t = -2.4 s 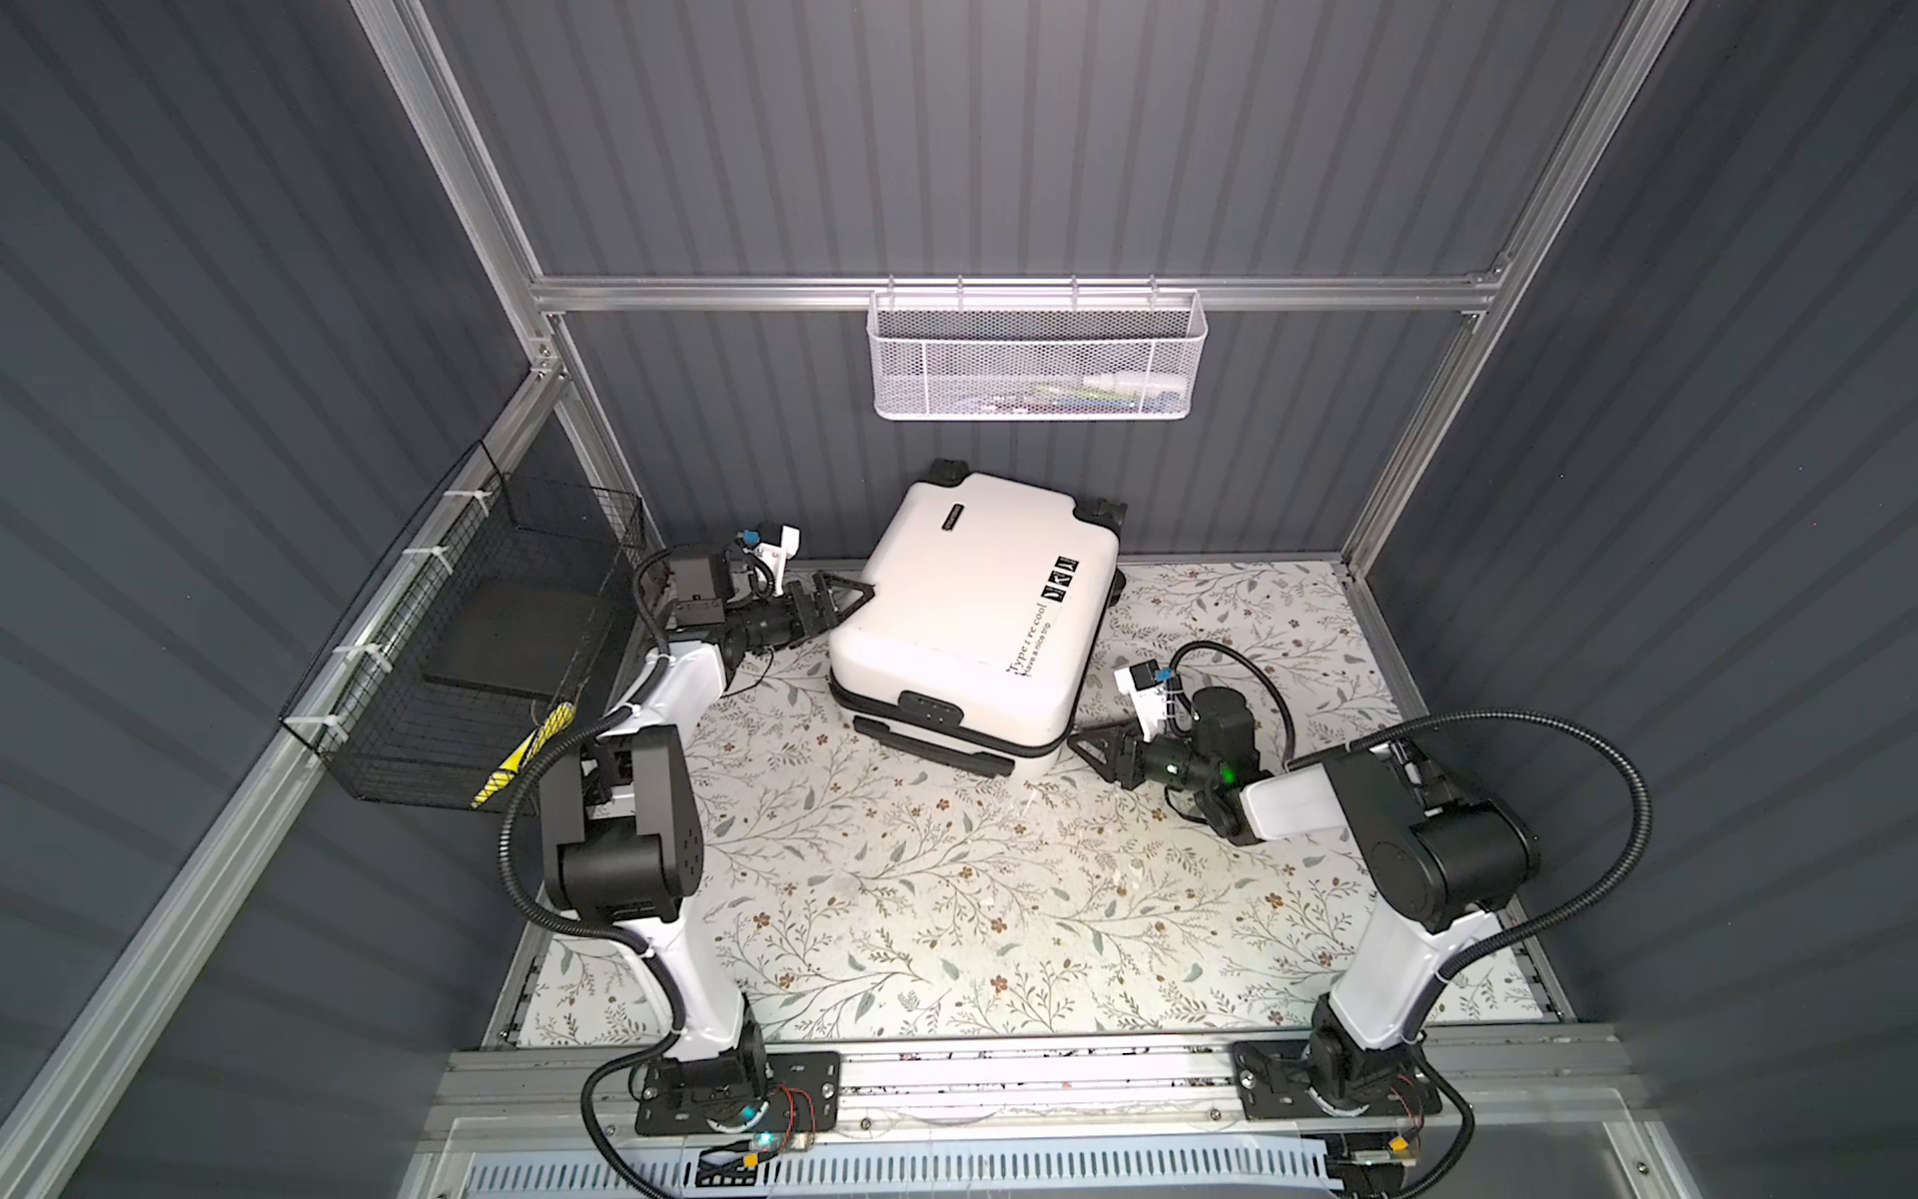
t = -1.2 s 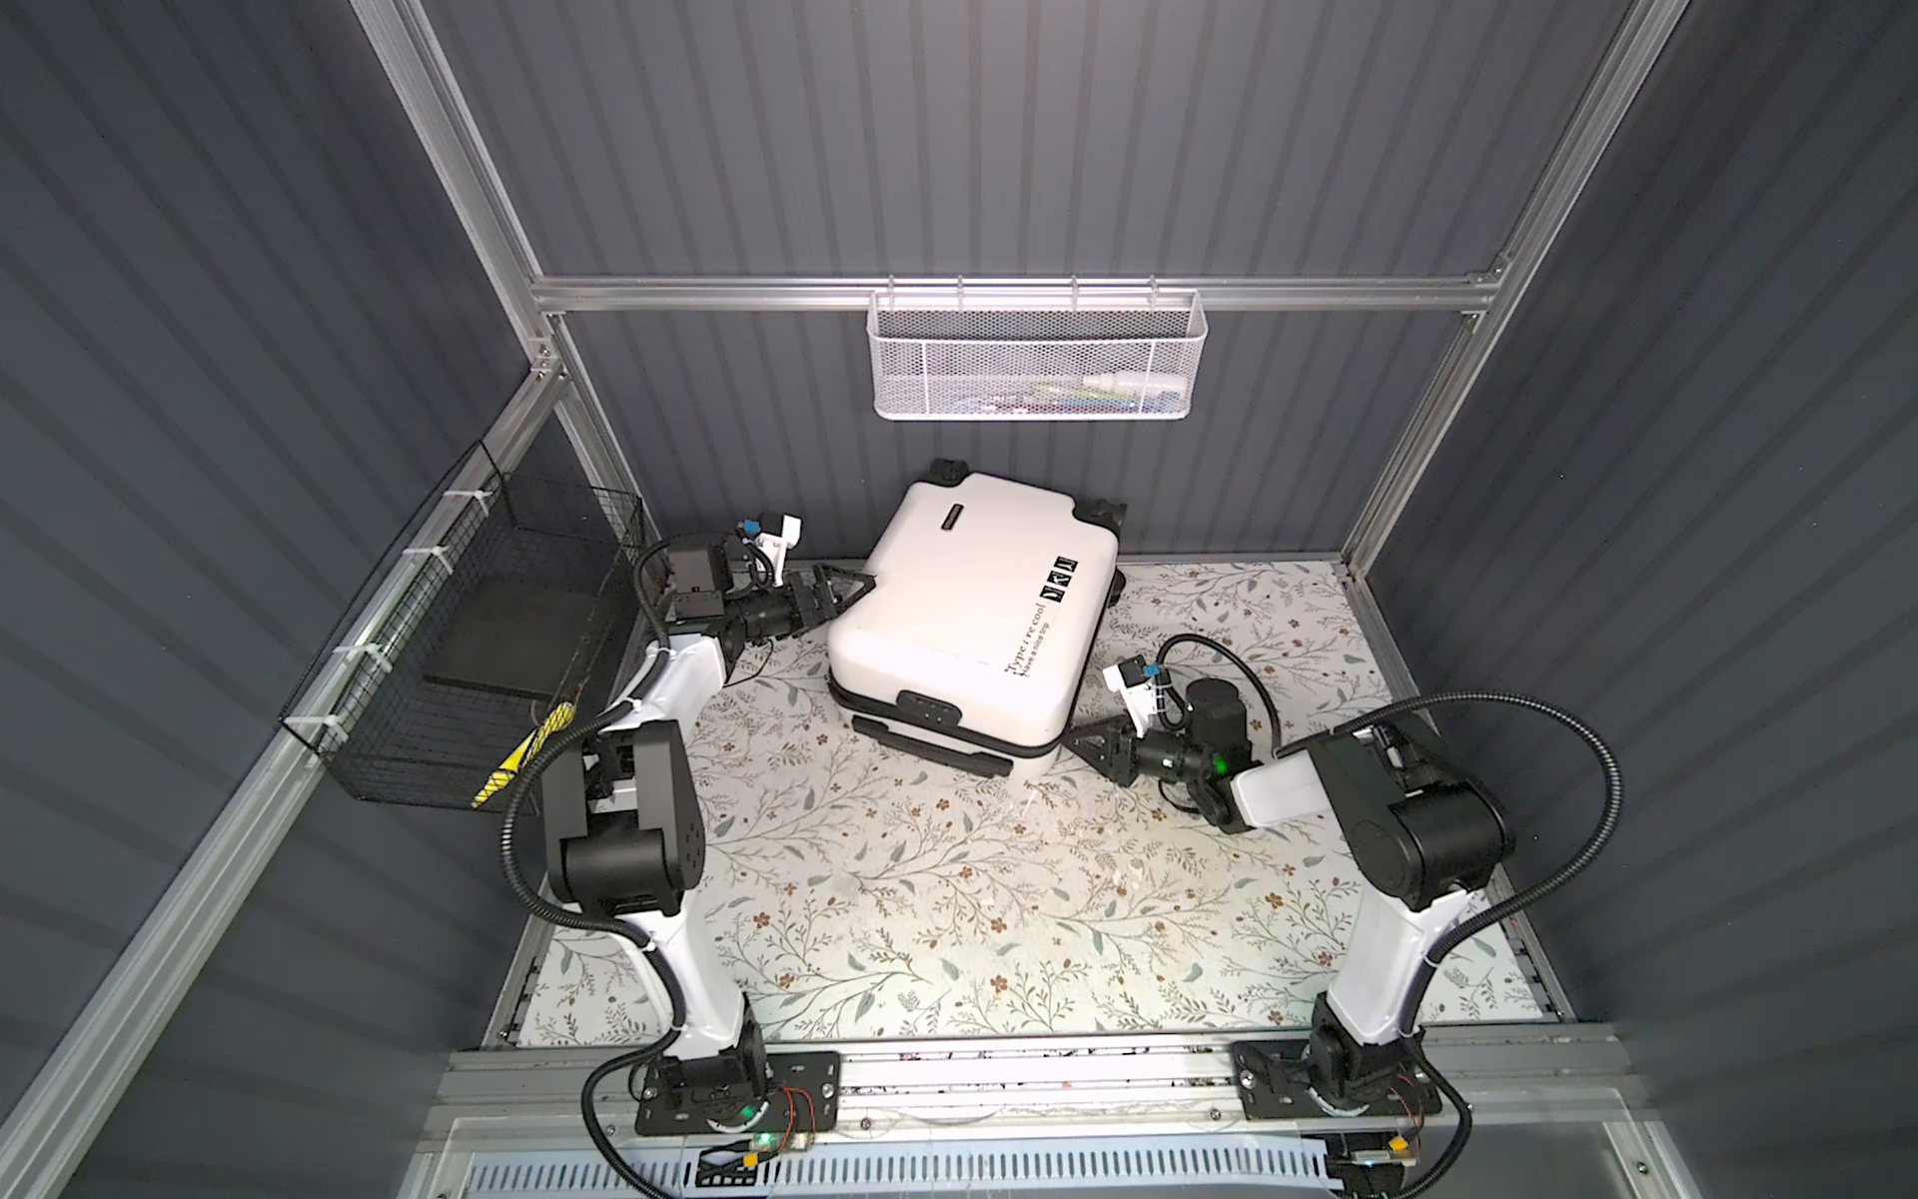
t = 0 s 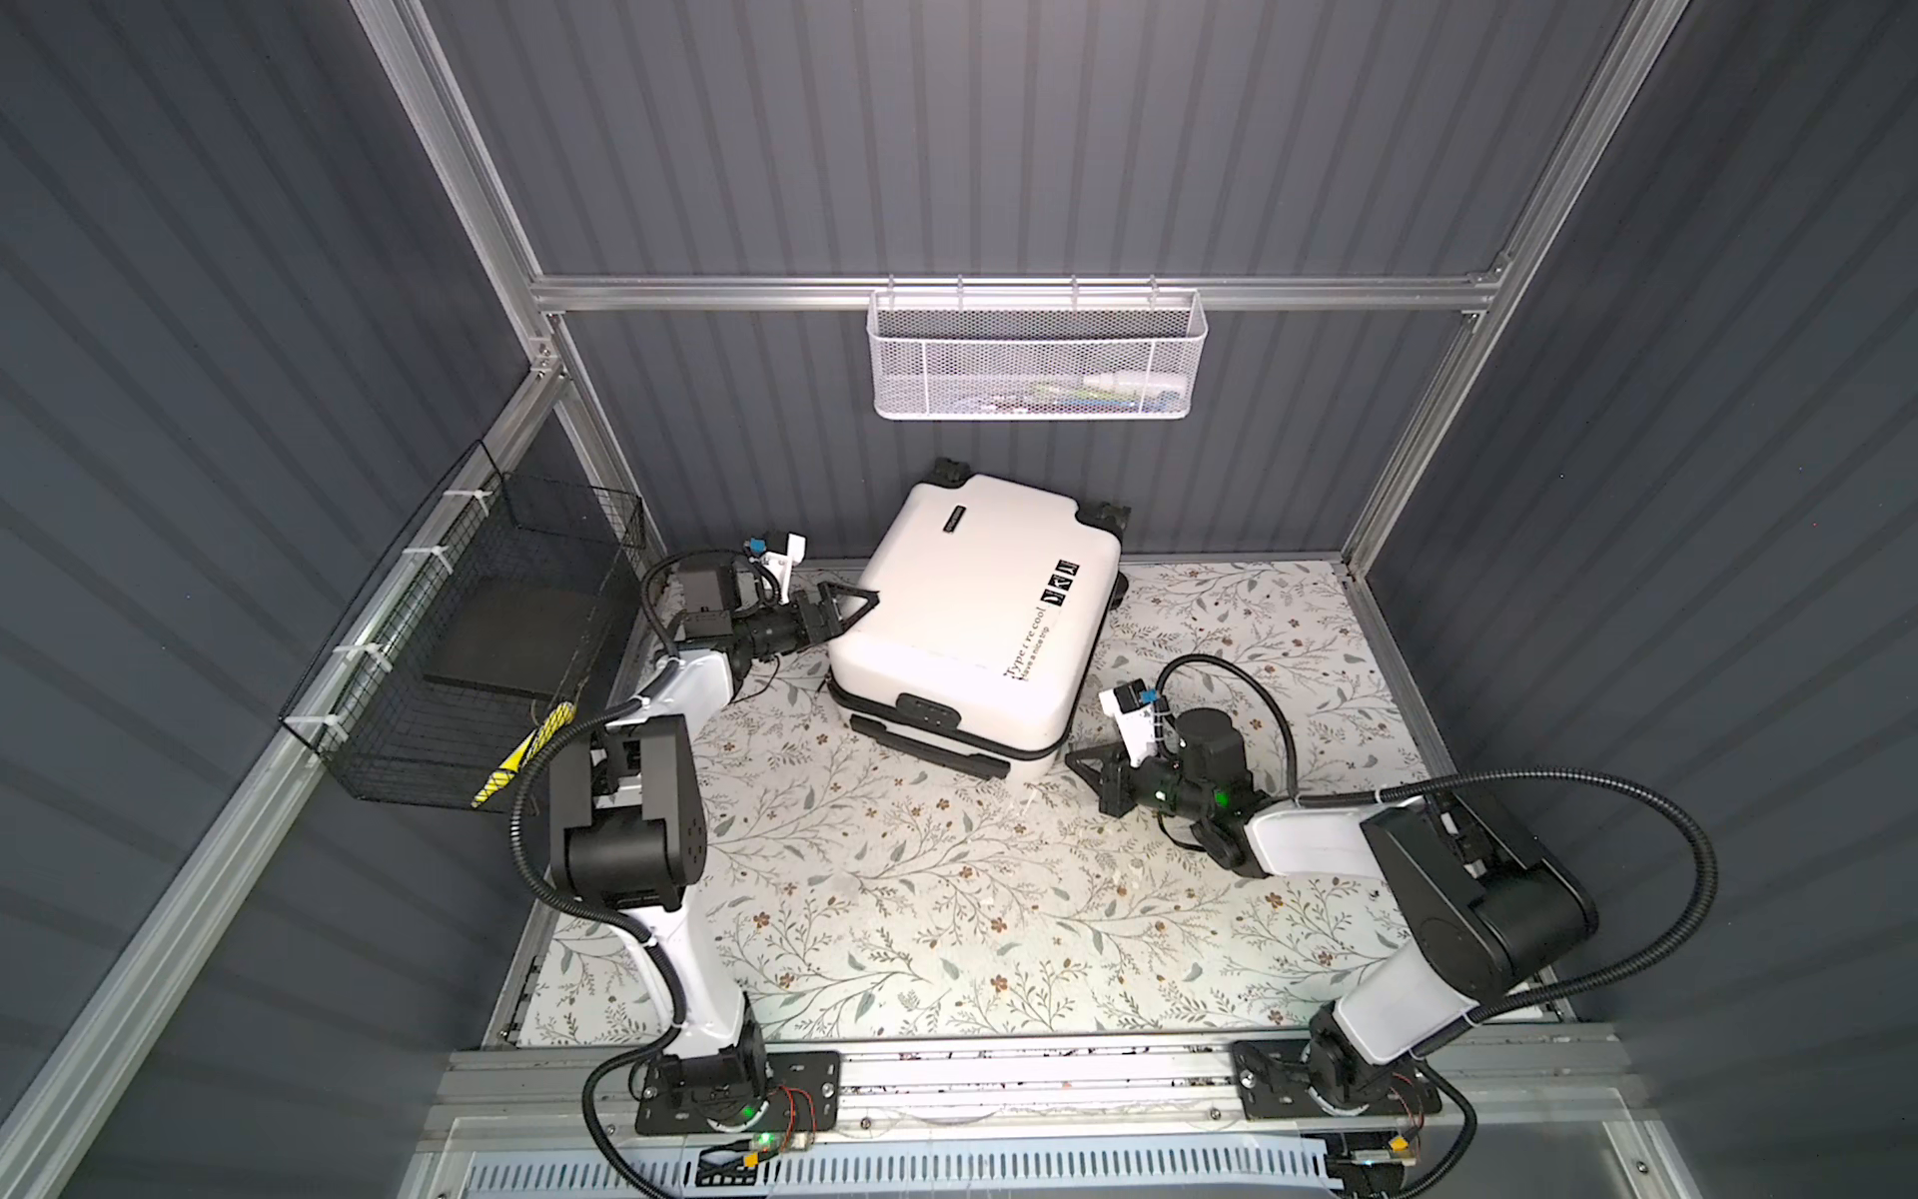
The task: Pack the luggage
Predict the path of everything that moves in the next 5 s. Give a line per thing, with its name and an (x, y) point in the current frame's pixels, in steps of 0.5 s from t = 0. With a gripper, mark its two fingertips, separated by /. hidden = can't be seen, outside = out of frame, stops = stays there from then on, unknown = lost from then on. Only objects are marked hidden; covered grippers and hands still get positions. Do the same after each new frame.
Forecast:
white hard-shell suitcase: (977, 620) (977, 623) (992, 632) (1006, 645) (1027, 642) (1061, 621) stops
robot's left gripper: (846, 614)/(877, 599) (852, 613)/(882, 599) (863, 629)/(896, 617) (875, 631)/(906, 619) (876, 656)/(910, 643) (926, 713)/(965, 699) (865, 699)/(899, 694) (858, 700)/(895, 712) (876, 692)/(909, 712) (886, 673)/(912, 692) (895, 674)/(912, 688)
robot's right gripper: (1064, 762)/(1066, 761) (1037, 791)/(1039, 790) (1044, 807)/(1045, 806) (1023, 840)/(1025, 839) (1068, 812)/(1070, 811) (1130, 780)/(1132, 780) stops

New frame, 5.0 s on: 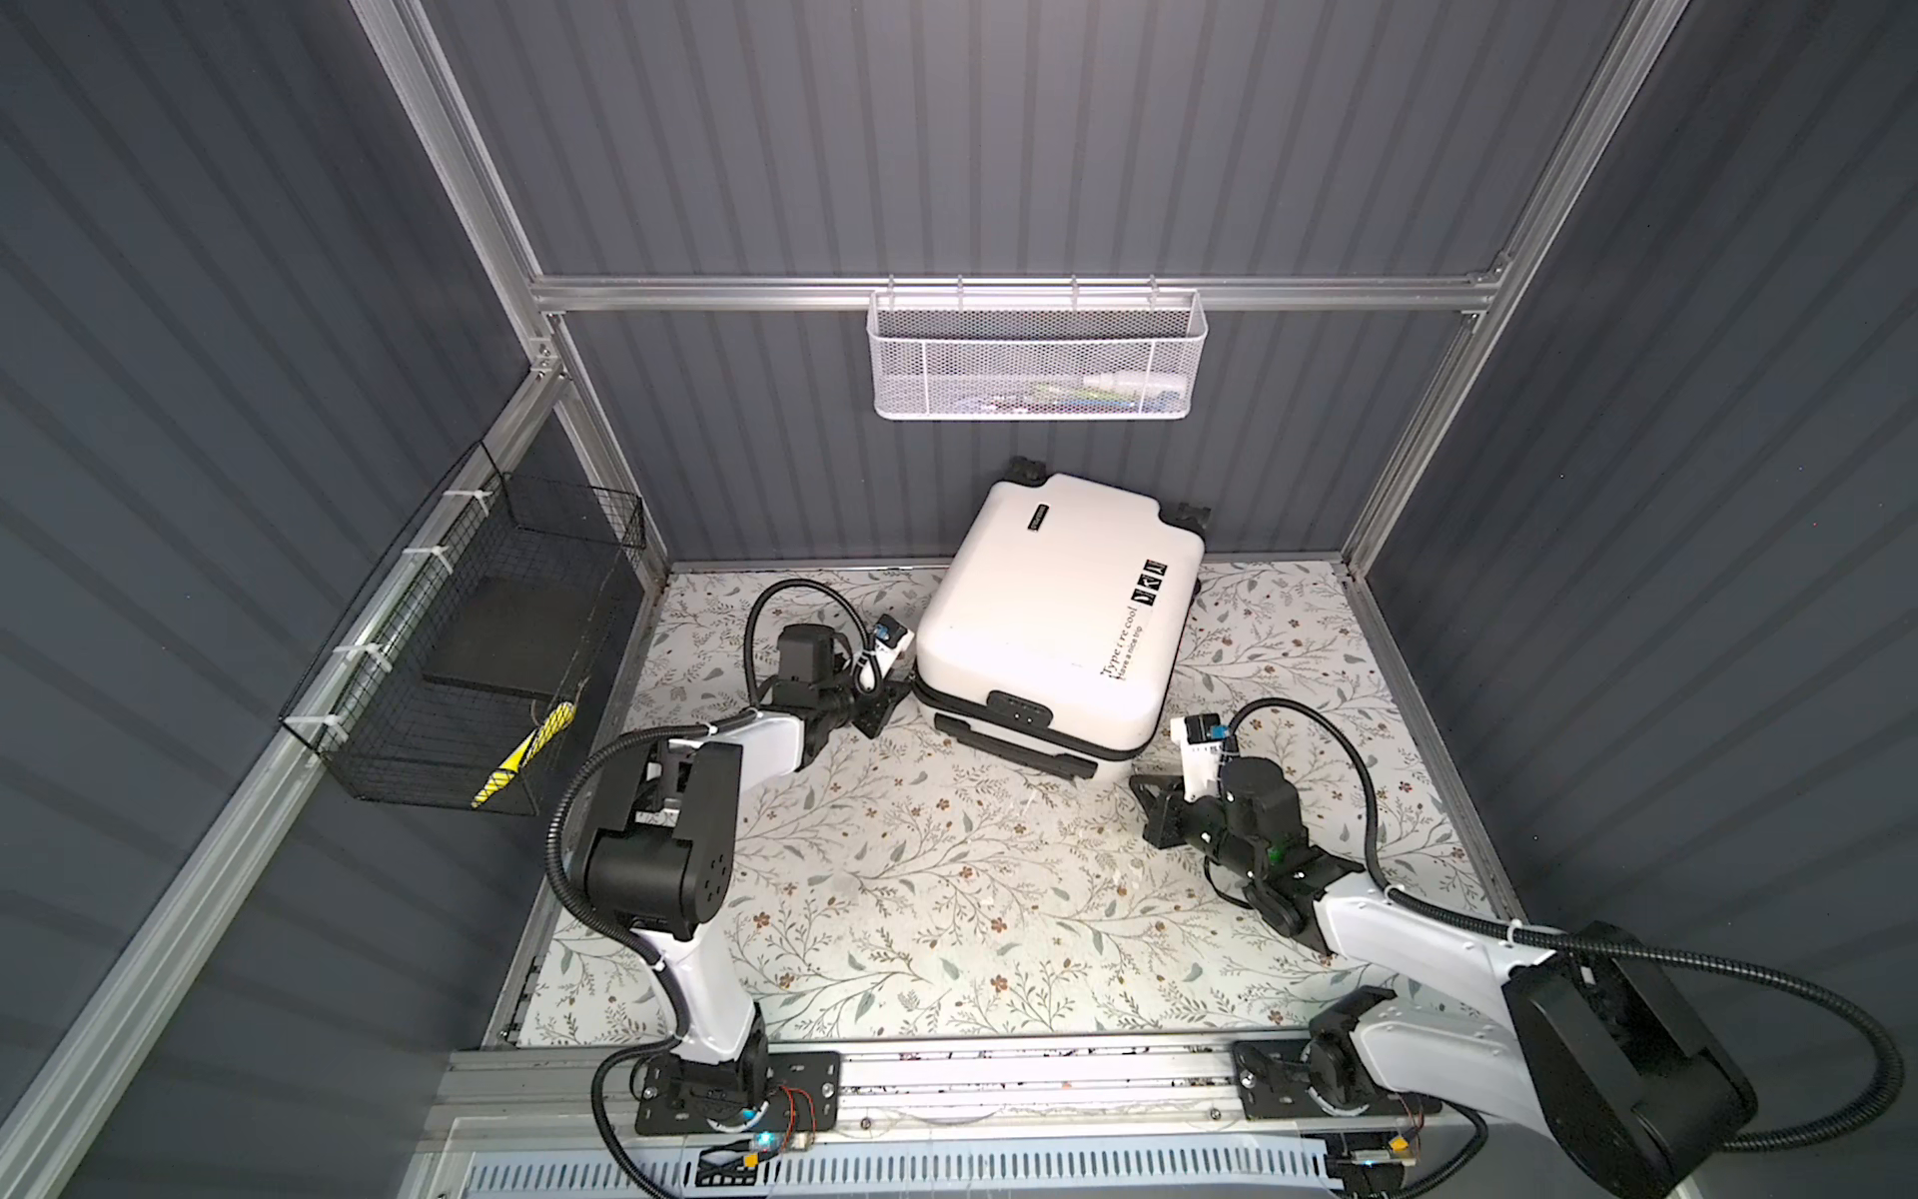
white hard-shell suitcase: (1061, 620) (1061, 620) (1061, 620) (1061, 620) (1061, 620) (1061, 620) (1074, 620) (1100, 620) (1103, 619) (1107, 626) (1113, 635)
robot's left gripper: (895, 674)/(912, 688) (903, 677)/(908, 682) (903, 682)/(904, 682) (905, 674)/(906, 675) (886, 660)/(902, 677) (883, 685)/(899, 701) (894, 685)/(910, 702) (963, 700)/(976, 719) (908, 661)/(927, 672) (909, 575)/(933, 579) (972, 573)/(988, 572)

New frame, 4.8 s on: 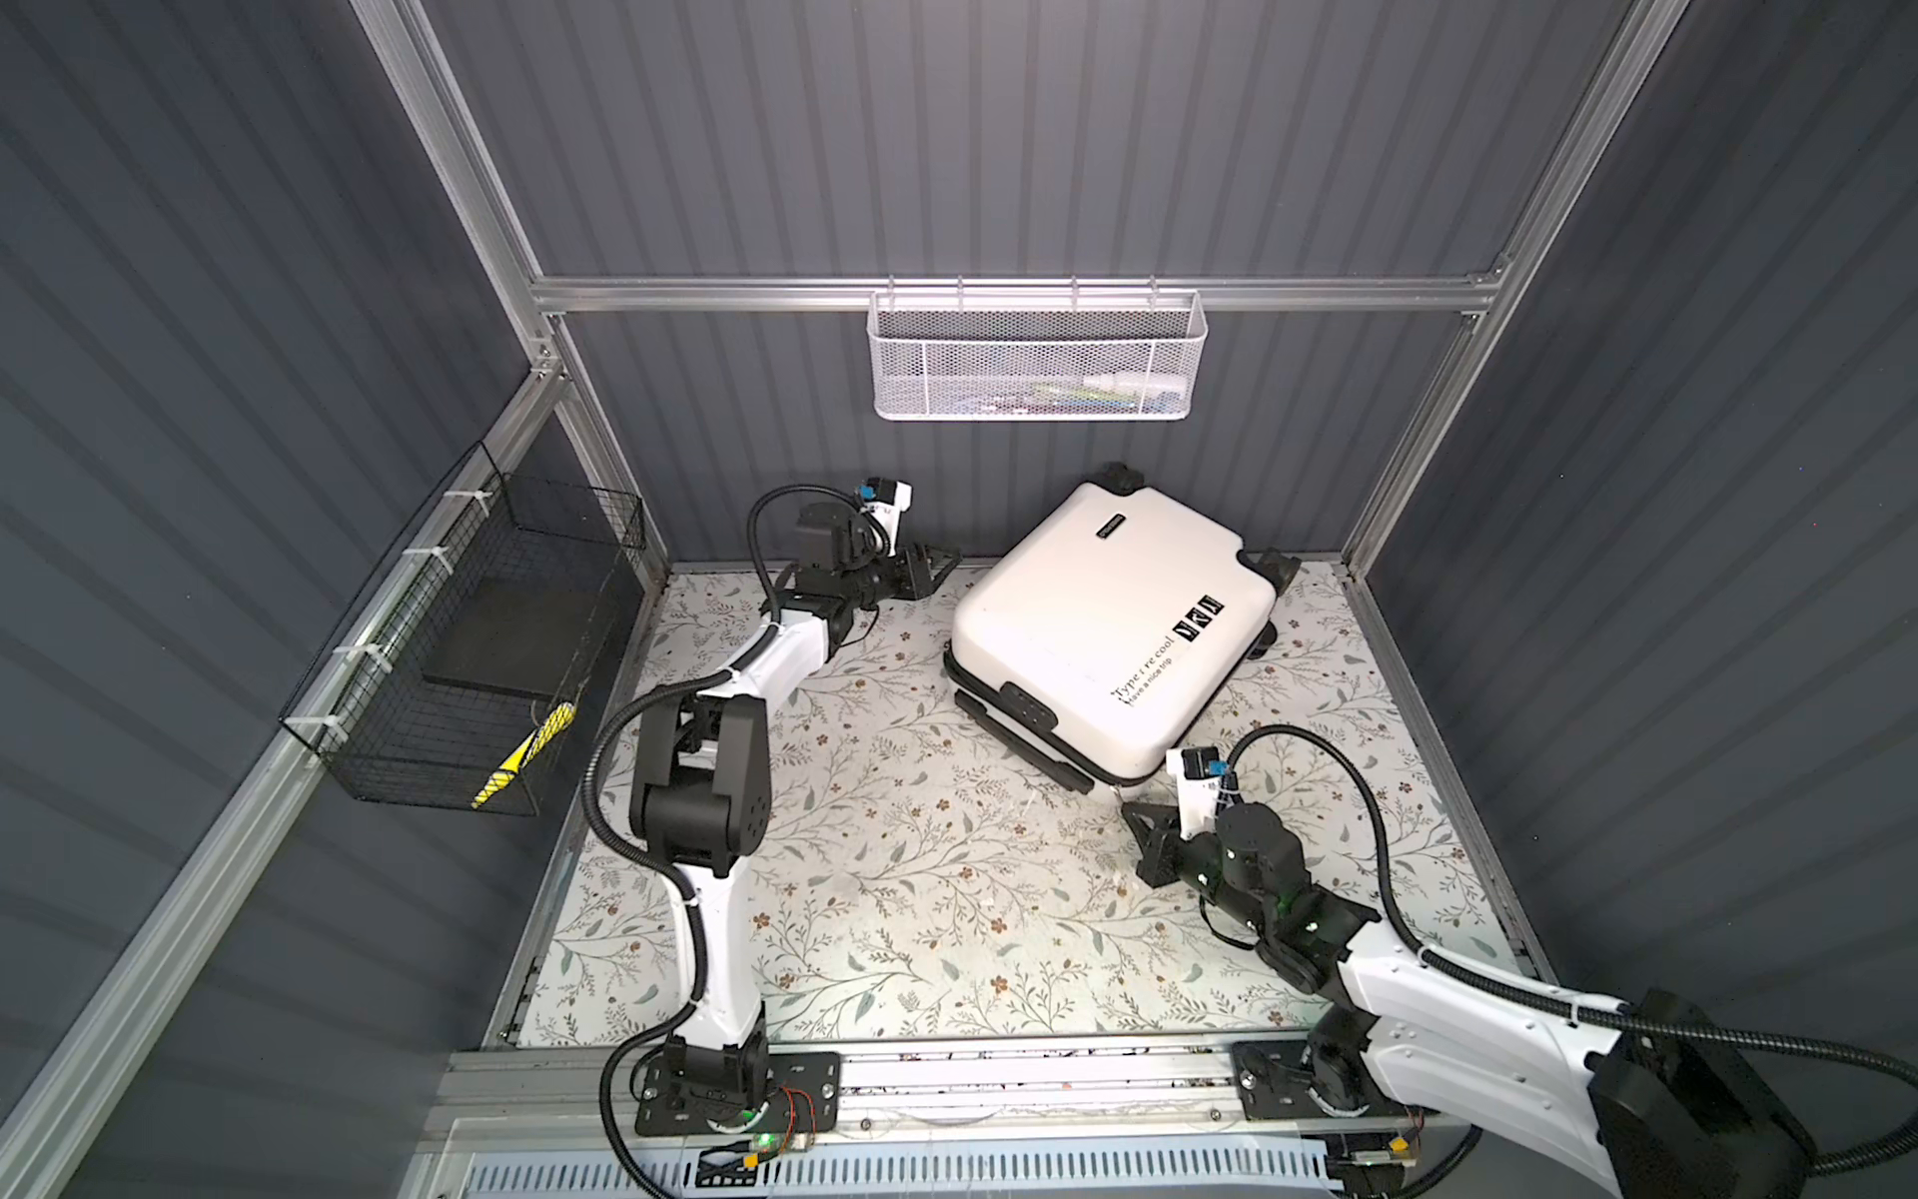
white hard-shell suitcase: (1112, 632) (1115, 638) (1127, 659) (1162, 667) (1192, 676) (1210, 686) stops
robot's left gripper: (944, 553)/(961, 553) (988, 581)/(1002, 582) (985, 593)/(995, 594) (1021, 655)/(1028, 655) (1000, 621)/(1016, 625) (997, 593)/(1017, 598) (1004, 596)/(1024, 598) (1010, 589)/(1029, 589) (1028, 574)/(1044, 572) stops
robot's right gripper: (1123, 809)/(1124, 808) (1120, 813)/(1122, 812) (1076, 825)/(1078, 825) (1072, 793)/(1075, 792) (1122, 828)/(1124, 827) (1180, 843)/(1182, 843) (1188, 840)/(1190, 840) (1181, 838)/(1184, 838) (1166, 838)/(1168, 838) (1119, 825)/(1161, 818) (1250, 721)/(1314, 748)

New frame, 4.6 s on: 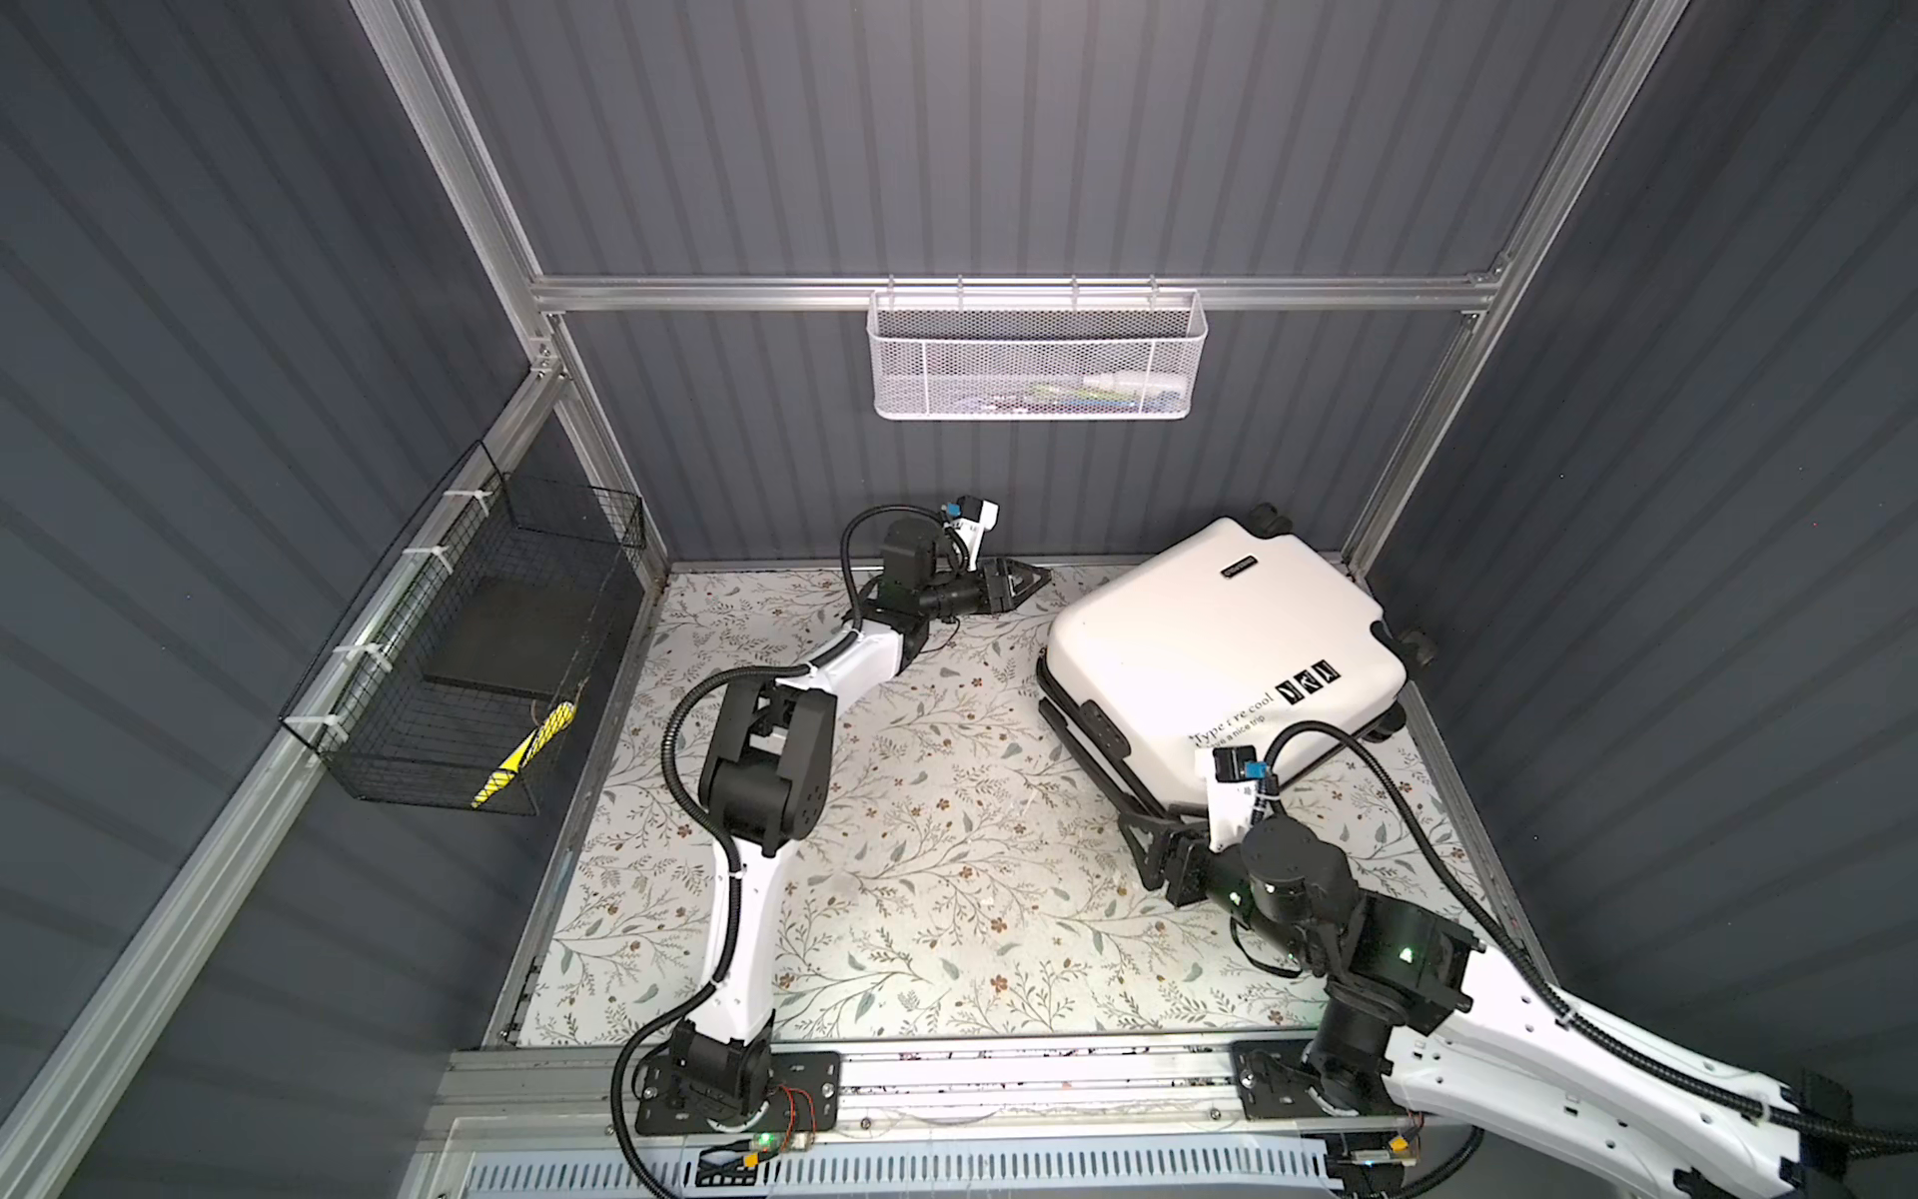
white hard-shell suitcase: (1220, 674) (1220, 674) (1220, 674) (1187, 671) (1118, 683) stops
robot's left gripper: (1031, 575)/(1047, 573) (1031, 553)/(1049, 553) (1038, 555)/(1055, 554) (1053, 559)/(1066, 558) (1014, 598)/(1028, 596) (945, 616)/(969, 615) (922, 775)/(956, 785) (936, 819)/(973, 837) (940, 802)/(969, 822) (950, 799)/(970, 814) (960, 798)/(970, 807)
robot's right gripper: (1122, 816)/(1168, 809) (1289, 709)/(1353, 746) (1375, 673)/(1406, 737) (1328, 625)/(1352, 676) (1214, 593)/(1245, 632) (1195, 599)/(1234, 637) (1199, 677)/(1251, 706) (1194, 704)/(1251, 731) stops

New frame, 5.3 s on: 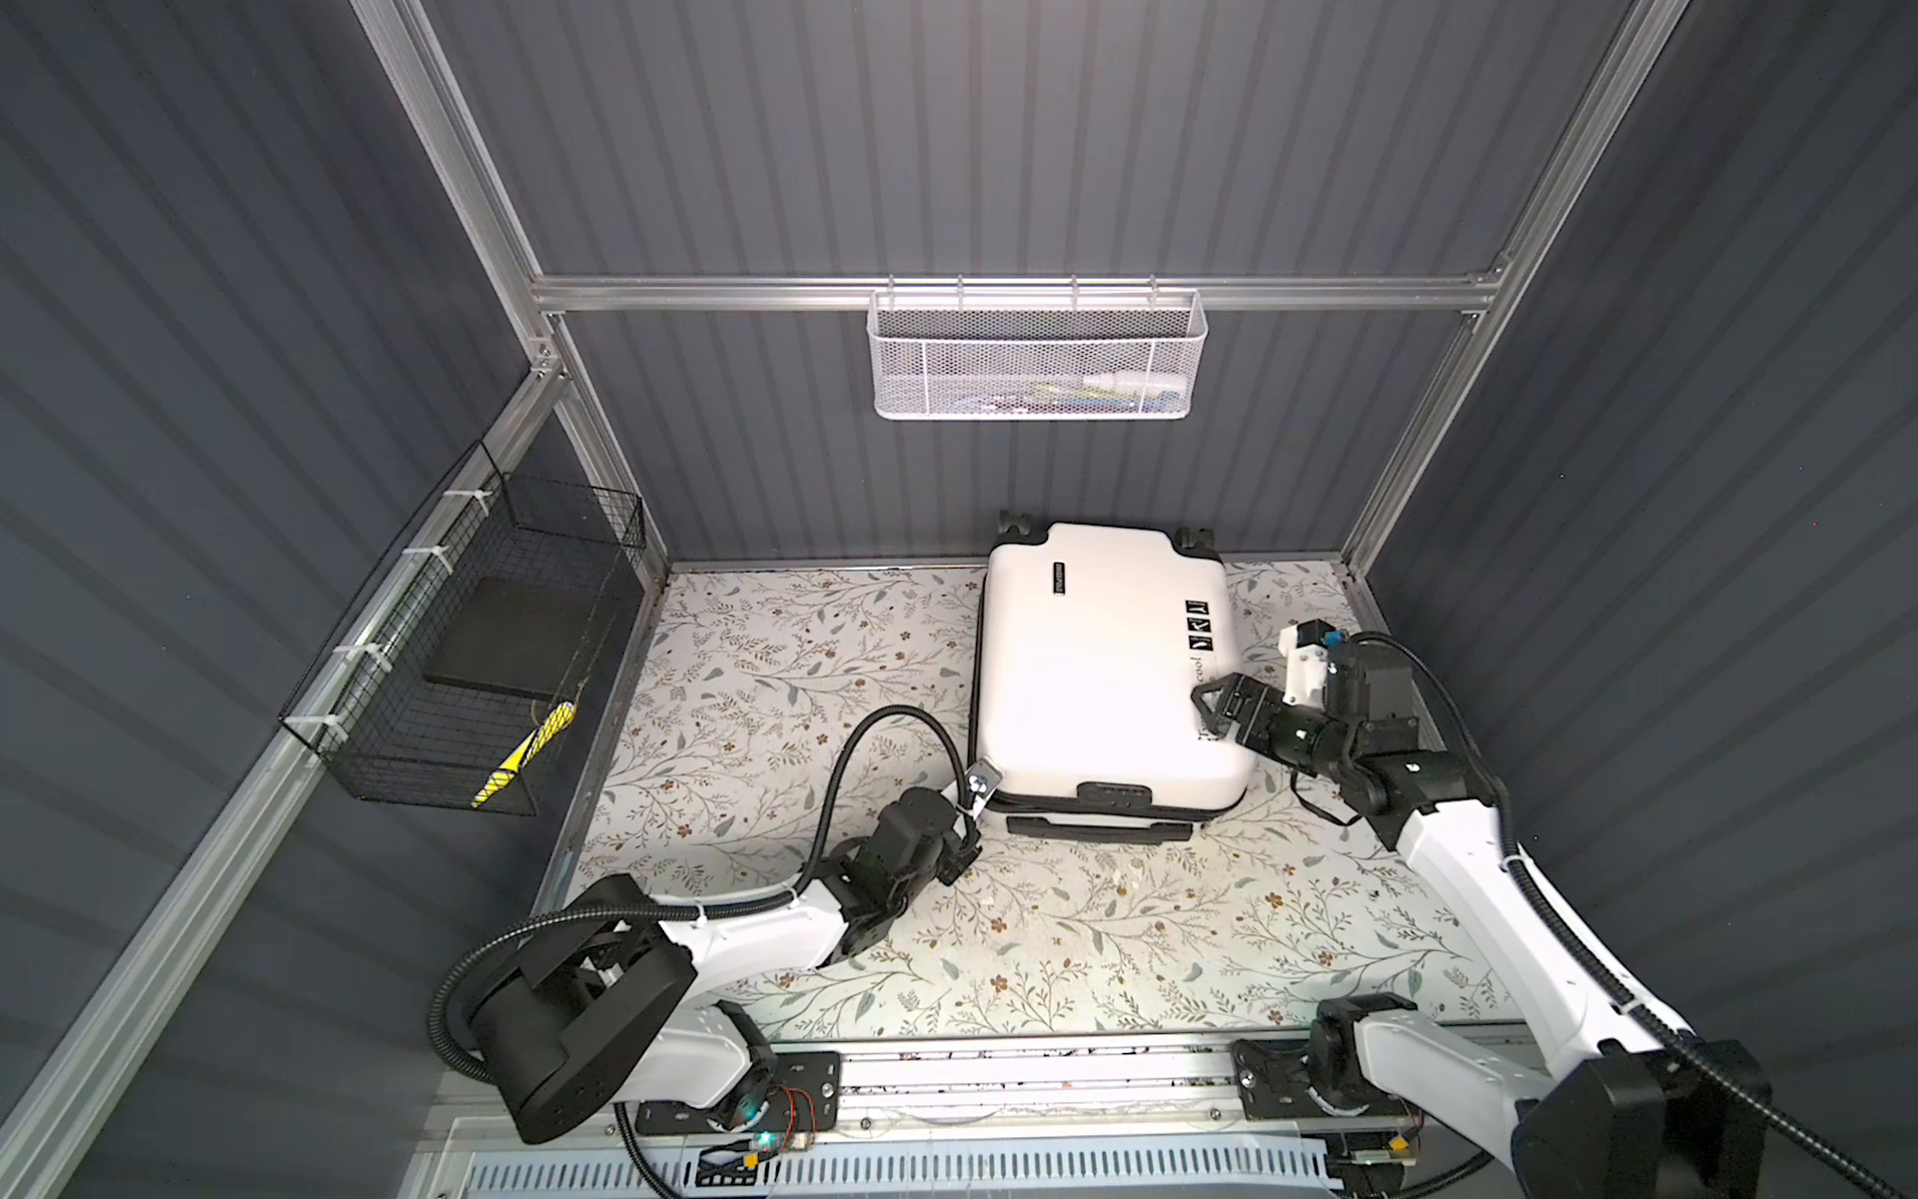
robot's left gripper: (960, 794)/(970, 803) (949, 784)/(960, 793) (948, 775)/(962, 786) (961, 771)/(962, 772) (956, 773)/(957, 774) (898, 734)/(949, 753) (942, 651)/(998, 675) (944, 628)/(999, 645) (944, 631)/(994, 637) (955, 635)/(1003, 640) (961, 635)/(1007, 641)
robot's right gripper: (1193, 696)/(1247, 720) (1193, 695)/(1247, 719) (1193, 695)/(1246, 718) (1192, 695)/(1245, 718) (1192, 696)/(1243, 719) (1191, 694)/(1243, 719) (1218, 742)/(1273, 767) (1201, 846)/(1233, 859) (1181, 829)/(1208, 837) (1180, 819)/(1200, 824) (1190, 816)/(1192, 817)

